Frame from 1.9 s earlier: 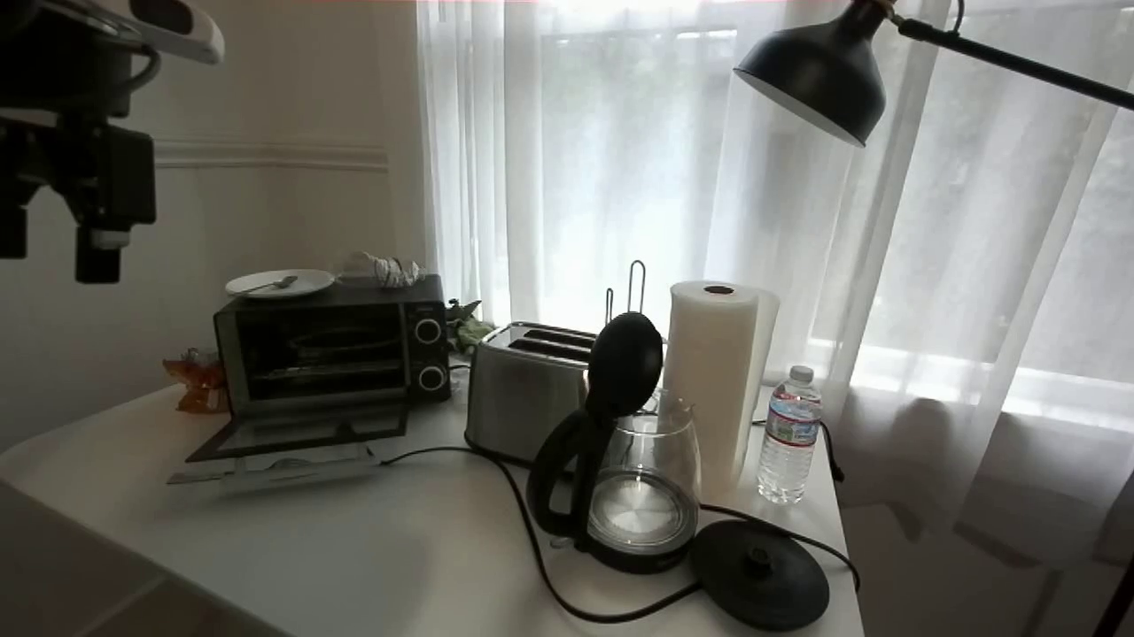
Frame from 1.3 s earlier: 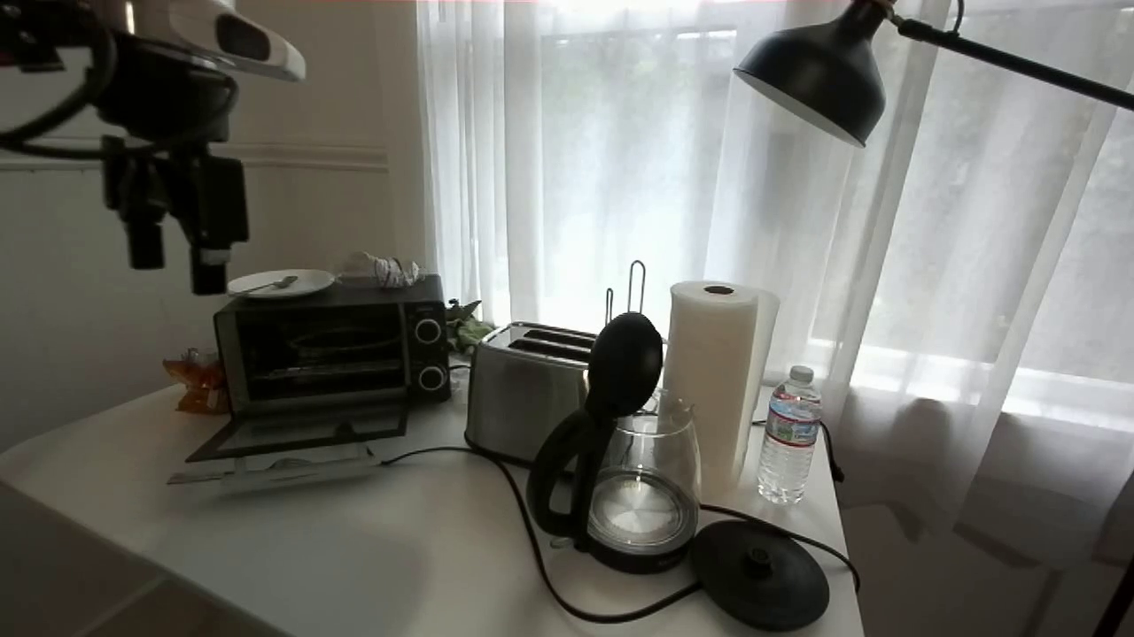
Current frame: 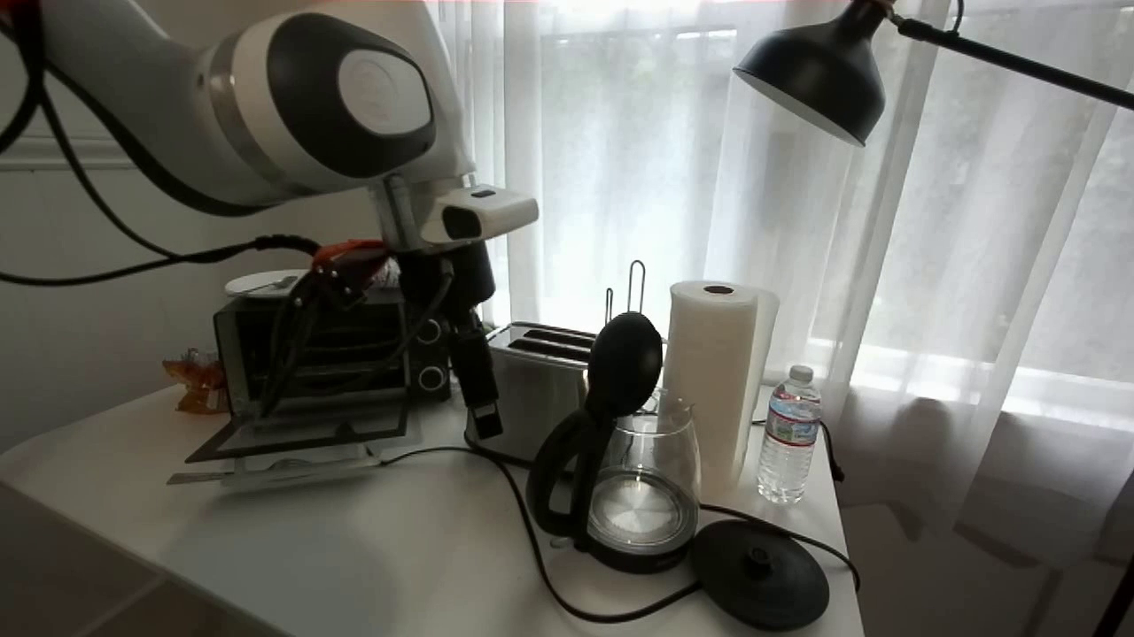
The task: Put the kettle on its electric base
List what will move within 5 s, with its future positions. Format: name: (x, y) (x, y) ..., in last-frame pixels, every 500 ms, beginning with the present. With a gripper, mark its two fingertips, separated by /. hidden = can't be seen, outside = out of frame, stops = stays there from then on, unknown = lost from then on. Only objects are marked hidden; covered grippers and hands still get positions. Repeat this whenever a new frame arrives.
glass electric kettle: (622, 457) (622, 457) (622, 457) (622, 457) (622, 457) (622, 457) (622, 457) (627, 460) (627, 460) (635, 444) (642, 436)
gripper: (490, 433)/(480, 393) (493, 440)/(483, 399) (494, 437)/(484, 396) (512, 436)/(496, 393) (545, 453)/(522, 409) (569, 459)/(540, 416) (591, 461)/(566, 429) (593, 460)/(578, 441) (593, 459)/(579, 441) (605, 437)/(591, 420) (620, 415)/(604, 399)

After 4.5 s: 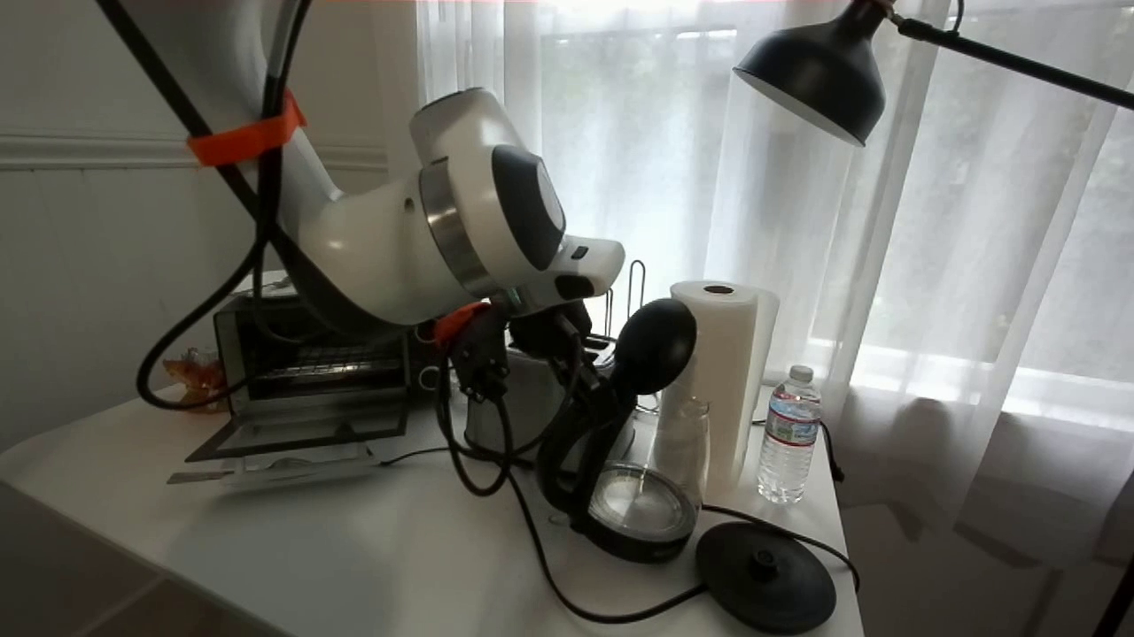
gripper: (607, 435)/(592, 418) (620, 415)/(604, 399) (618, 421)/(602, 405) (594, 464)/(580, 446) (582, 475)/(566, 452) (597, 458)/(567, 418) (611, 442)/(581, 406) (614, 463)/(588, 430) (603, 475)/(584, 446) (596, 470)/(583, 451) (599, 460)/(585, 442)

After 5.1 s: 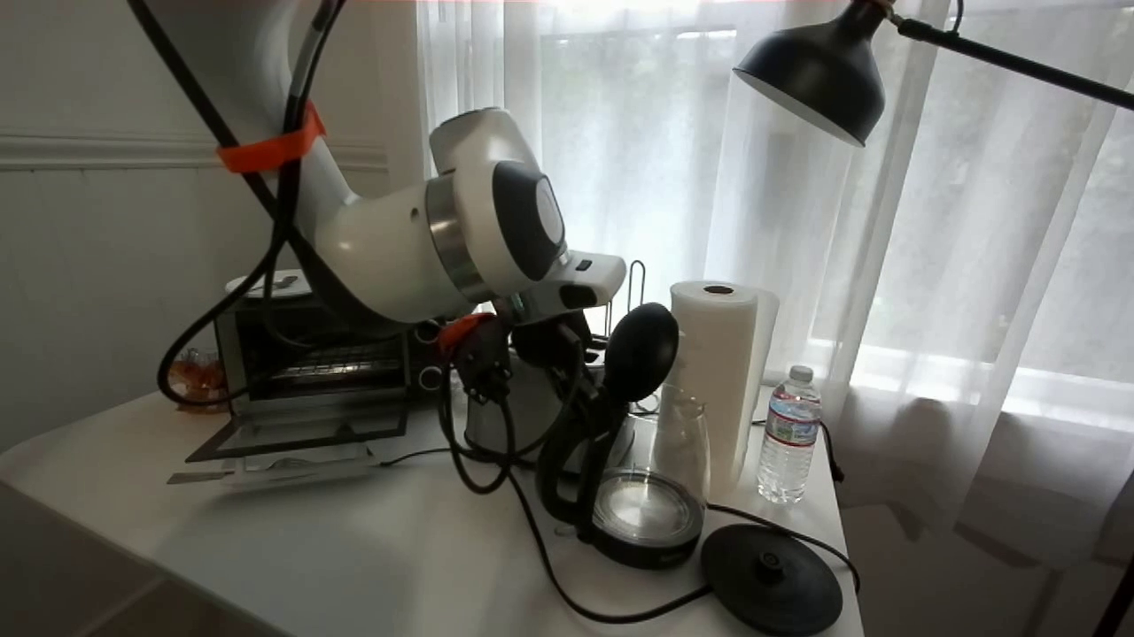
glass electric kettle: (633, 449) (644, 439) (654, 434) (661, 428) (687, 406) (723, 391) (755, 395) (769, 395) (775, 402) (780, 410) (787, 418)
gripper: (602, 450)/(588, 433) (618, 432)/(602, 416) (638, 415)/(621, 400) (647, 398)/(629, 383) (668, 383)/(651, 367) (727, 348)/(706, 334) (753, 355)/(730, 340) (764, 358)/(741, 342) (758, 376)/(736, 359) (757, 395)/(735, 377) (783, 378)/(758, 360)

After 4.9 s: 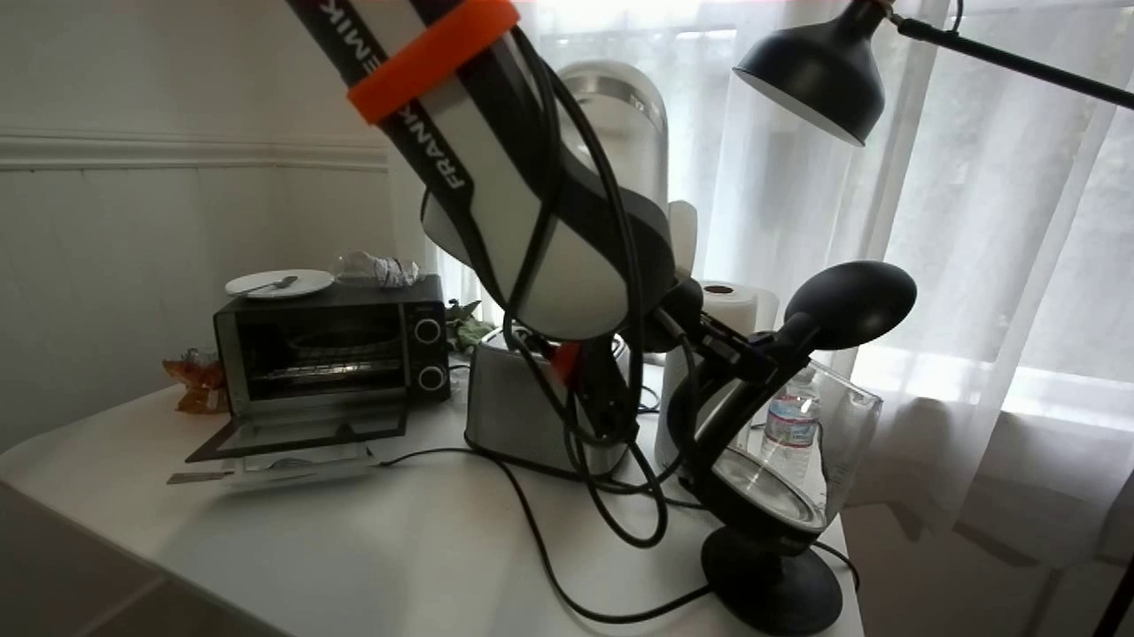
glass electric kettle: (785, 416) (798, 435) (812, 455) (812, 466) (807, 469) (802, 472) (800, 473) (797, 475) stops
gripper: (778, 380)/(754, 362) (798, 390)/(771, 372) (807, 416)/(779, 398) (804, 423)/(777, 405) (794, 420)/(765, 405) (795, 425)/(765, 410) (786, 439)/(756, 424) (785, 443)/(755, 428) (766, 461)/(736, 445) (775, 465)/(744, 450) (769, 481)/(736, 465)

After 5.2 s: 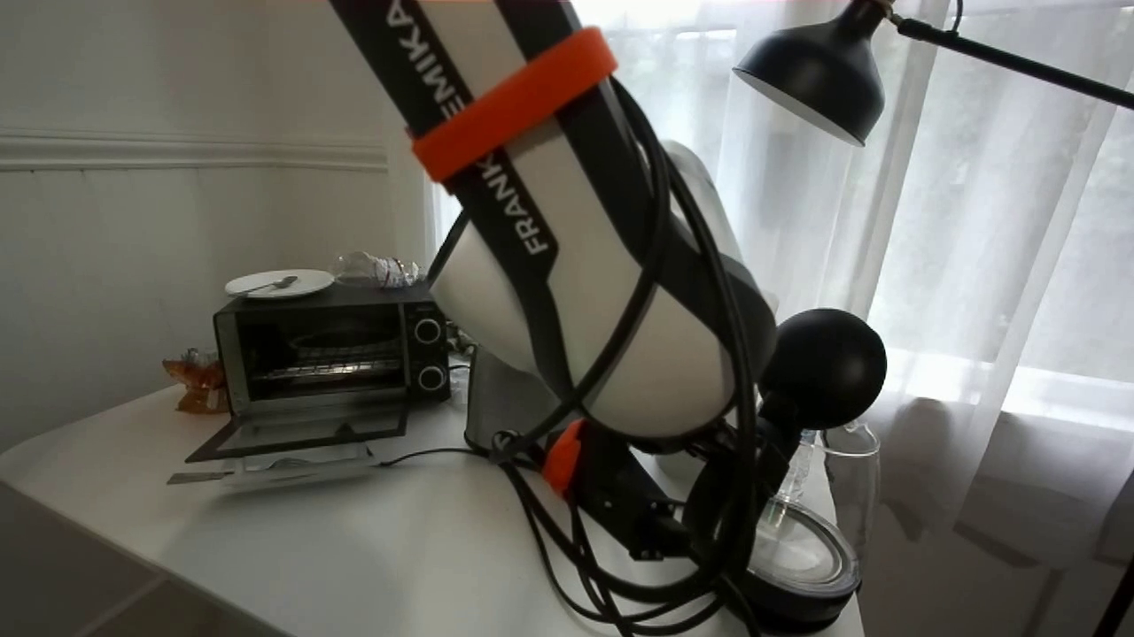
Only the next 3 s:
gripper: (771, 487)/(737, 472) (767, 507)/(731, 491) (768, 511)/(721, 492) (795, 519)/(711, 488) (760, 584)/(676, 545) (687, 577)/(613, 535) (651, 503)/(589, 464)

